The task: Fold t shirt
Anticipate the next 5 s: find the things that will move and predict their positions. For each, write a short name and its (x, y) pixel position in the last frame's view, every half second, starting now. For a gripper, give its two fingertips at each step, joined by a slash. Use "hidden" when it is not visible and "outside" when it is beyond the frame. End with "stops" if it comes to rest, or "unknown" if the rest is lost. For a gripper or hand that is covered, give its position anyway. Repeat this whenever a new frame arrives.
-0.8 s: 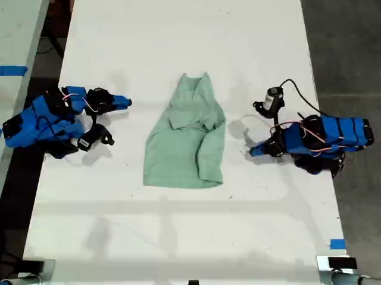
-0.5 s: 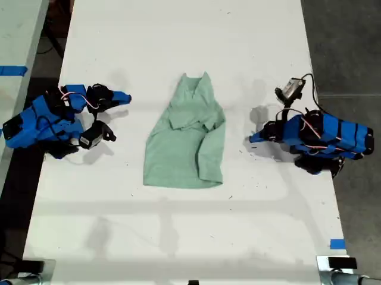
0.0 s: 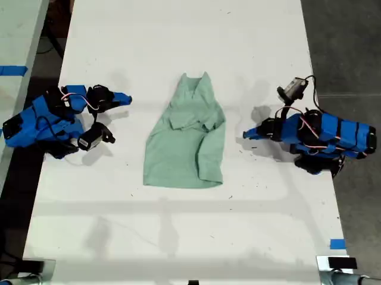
robot's left gripper: (132, 101)/(132, 101) (133, 103)/(133, 103) (137, 140)/(142, 138) (150, 156)/(160, 159) (158, 151)/(158, 151) (191, 147)/(192, 147) (180, 110)/(186, 110) (132, 97)/(132, 97) (128, 97)/(128, 97) stops
robot's right gripper: (250, 138)/(247, 136) (237, 131)/(227, 129) (247, 139)/(237, 137) (250, 141)/(241, 138) (249, 137)/(243, 135) (249, 134)/(243, 131) (249, 134)/(243, 131) (249, 134)/(244, 131) (254, 136)/(253, 135) stops

